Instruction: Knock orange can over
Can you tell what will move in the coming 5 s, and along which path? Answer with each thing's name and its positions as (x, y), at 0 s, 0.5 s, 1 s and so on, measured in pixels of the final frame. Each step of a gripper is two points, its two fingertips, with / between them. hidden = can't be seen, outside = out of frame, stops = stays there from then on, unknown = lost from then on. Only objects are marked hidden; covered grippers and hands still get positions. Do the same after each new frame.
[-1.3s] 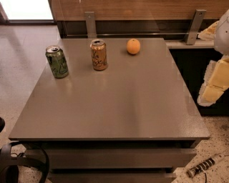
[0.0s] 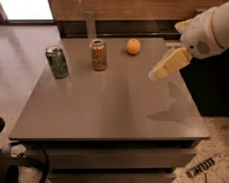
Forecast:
orange soda can: (99, 55) (99, 55) (99, 55) (99, 55) (99, 55) (99, 55) (99, 55) (98, 55) (99, 53) (99, 52) (106, 44)
robot gripper: (152, 76)/(176, 26) (129, 65)/(160, 23) (118, 60)/(151, 23) (110, 59)/(143, 26) (98, 60)/(129, 34) (91, 62)/(119, 39) (87, 59)/(102, 45) (89, 58)/(99, 48) (90, 56)/(98, 48) (90, 55)/(99, 47) (96, 49)/(104, 40)

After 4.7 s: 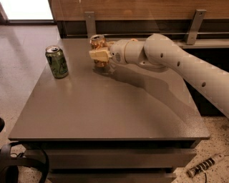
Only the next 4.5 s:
orange soda can: (99, 51) (106, 45) (109, 47) (108, 53) (107, 60) (107, 64) (107, 65) (107, 65) (108, 66) (109, 66)
robot gripper: (91, 54)/(99, 46) (97, 50)/(105, 41) (100, 52)/(107, 44) (100, 60)/(107, 51) (100, 67)/(107, 59) (100, 72)/(107, 63) (100, 73)/(107, 64) (100, 73)/(107, 64) (101, 73)/(108, 64) (97, 77)/(112, 59)

